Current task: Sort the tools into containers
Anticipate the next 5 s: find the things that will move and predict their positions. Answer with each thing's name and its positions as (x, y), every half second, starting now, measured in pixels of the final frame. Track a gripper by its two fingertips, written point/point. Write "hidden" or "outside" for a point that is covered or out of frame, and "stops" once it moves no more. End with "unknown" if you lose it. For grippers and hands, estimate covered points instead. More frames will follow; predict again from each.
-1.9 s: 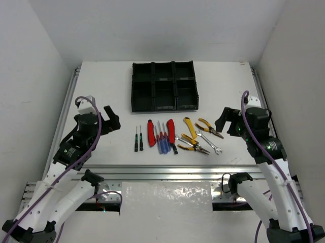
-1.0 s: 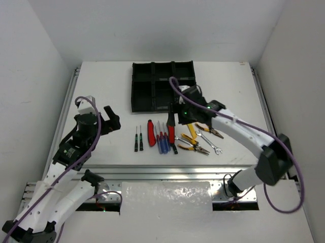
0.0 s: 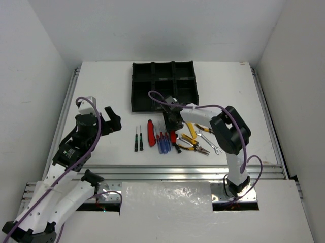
red utility knife with black insert: (172, 131) (173, 126) (183, 101) (188, 93) stops
red utility knife: (151, 133) (151, 133) (151, 133) (151, 133) (151, 133) (151, 133) (150, 133) (148, 134) (152, 126) (179, 102) (188, 93)
robot's left gripper: (100, 122)/(118, 117) (100, 122)/(118, 118) (101, 121)/(120, 118) (104, 122)/(122, 118) (102, 122)/(121, 118) (93, 121)/(111, 115) (93, 121)/(111, 115) (93, 121)/(111, 115) (94, 121)/(113, 116) stops
robot's right gripper: (169, 131)/(174, 130) (171, 123)/(176, 122) (187, 88)/(192, 88) (181, 86)/(192, 83) (168, 110)/(179, 105) (146, 129)/(155, 125) (146, 134)/(153, 130) (145, 135)/(150, 133) (146, 130)/(151, 128) (185, 90)/(190, 89) (184, 91)/(189, 90)

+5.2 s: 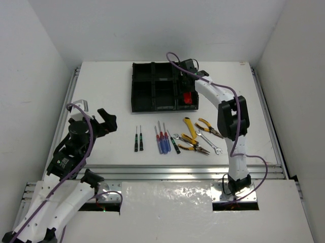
blue and red screwdriver: (167, 138) (167, 138) (167, 138) (167, 138) (168, 131) (169, 114) (166, 98) (163, 93) (164, 92) hidden (166, 99)
robot's right gripper: (183, 91)/(188, 90) (180, 92)/(190, 90) (166, 130)/(170, 129) (166, 140)/(169, 139) (167, 142)/(169, 142) (169, 120)/(171, 119) (165, 98)/(168, 97) (164, 93)/(165, 92) (161, 97)/(172, 90) (159, 122)/(172, 118) (161, 136)/(167, 135)

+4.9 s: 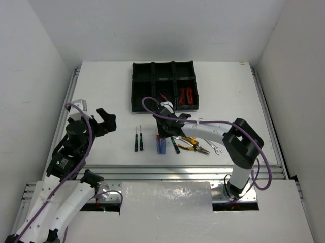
long blue and red screwdriver: (164, 139) (163, 139) (168, 139) (172, 101) (162, 92) stops
blue and red screwdriver: (158, 141) (158, 141) (158, 141) (158, 141) (158, 141) (158, 141) (158, 141) (156, 141) (160, 106) (165, 84) (170, 91)
robot's right gripper: (162, 134)/(168, 132) (161, 138)/(167, 137) (168, 140)/(169, 139) (173, 98)/(174, 97) (163, 88)/(165, 86) (160, 95)/(169, 90) (157, 141)/(165, 138) (157, 145)/(159, 144) (162, 114)/(163, 113) (166, 87)/(168, 85) (170, 101)/(178, 97)

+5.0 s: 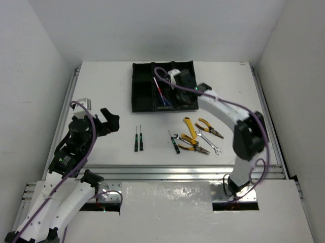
small black and green screwdriver: (174, 143) (174, 143) (171, 142) (173, 107) (179, 70) hidden (177, 72) stops
small black and green screwdriver: (141, 139) (141, 139) (141, 139) (141, 139) (141, 139) (141, 139) (141, 139) (141, 139) (140, 139) (144, 137) (169, 119)
robot's left gripper: (100, 120)/(118, 116) (100, 120)/(118, 116) (100, 120)/(118, 116) (100, 120)/(118, 116) (102, 121)/(120, 117) (104, 121)/(121, 118) (104, 121)/(122, 118) (91, 121)/(109, 115) (83, 122)/(101, 114) (85, 122)/(102, 114) (87, 121)/(105, 114)
robot's right gripper: (172, 105)/(179, 101) (173, 142)/(177, 140) (172, 143)/(172, 143) (174, 109)/(174, 109) (180, 68)/(180, 68) (187, 59)/(187, 59) (180, 64)/(190, 65) (132, 130)/(141, 125) (138, 141)/(144, 139) (143, 141)/(145, 140) (164, 133)/(165, 132)

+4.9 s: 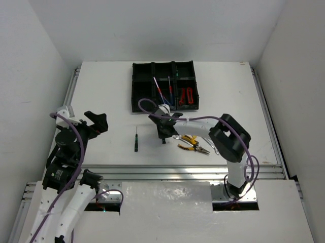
small black and green screwdriver: (162, 132) (184, 90) (190, 69) (188, 71) (187, 74) (187, 74) (187, 74) (187, 74) (187, 74) hidden hidden
small black and green screwdriver: (136, 140) (136, 140) (136, 140) (136, 140) (136, 140) (137, 138) (145, 128) (155, 124) (158, 125) (175, 89) (181, 69)
robot's left gripper: (87, 121)/(104, 114) (90, 120)/(107, 114) (103, 123)/(120, 118) (122, 129)/(139, 125) (130, 138)/(141, 137) (136, 141)/(138, 141) (147, 126)/(148, 125) (156, 126)/(157, 125) (154, 127)/(159, 126) (112, 114)/(129, 111) (105, 125)/(124, 122)
robot's right gripper: (162, 136)/(163, 136) (186, 96)/(187, 96) (187, 67)/(188, 67) (180, 61)/(191, 65) (173, 77)/(189, 78) (167, 119)/(181, 117) (160, 141)/(169, 138) (151, 140)/(156, 136) (154, 134)/(155, 134) (173, 93)/(174, 94) (176, 67)/(178, 68)

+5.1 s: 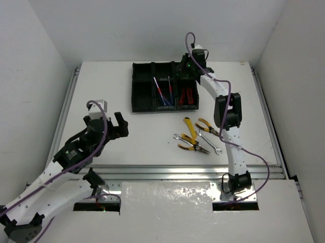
yellow and black pliers: (209, 129) (209, 129) (209, 129) (209, 129) (209, 130) (208, 131) (208, 132) (209, 125) (197, 106) (172, 75) (163, 57)
robot's left gripper: (108, 125)/(126, 123) (110, 124)/(129, 124) (107, 123)/(126, 122) (109, 124)/(128, 123) (108, 124)/(127, 123) (109, 124)/(127, 123) (109, 124)/(127, 123) (109, 124)/(128, 123) (111, 123)/(129, 123) (113, 123)/(131, 123) (115, 125)/(133, 125)
robot's right gripper: (177, 66)/(179, 67) (177, 67)/(187, 68) (194, 86)/(208, 85) (201, 122)/(208, 120) (199, 127)/(202, 126) (200, 126)/(200, 126) (199, 125)/(200, 125) (204, 117)/(204, 117) (192, 97)/(192, 97) (167, 60)/(167, 60) (162, 49)/(162, 49)

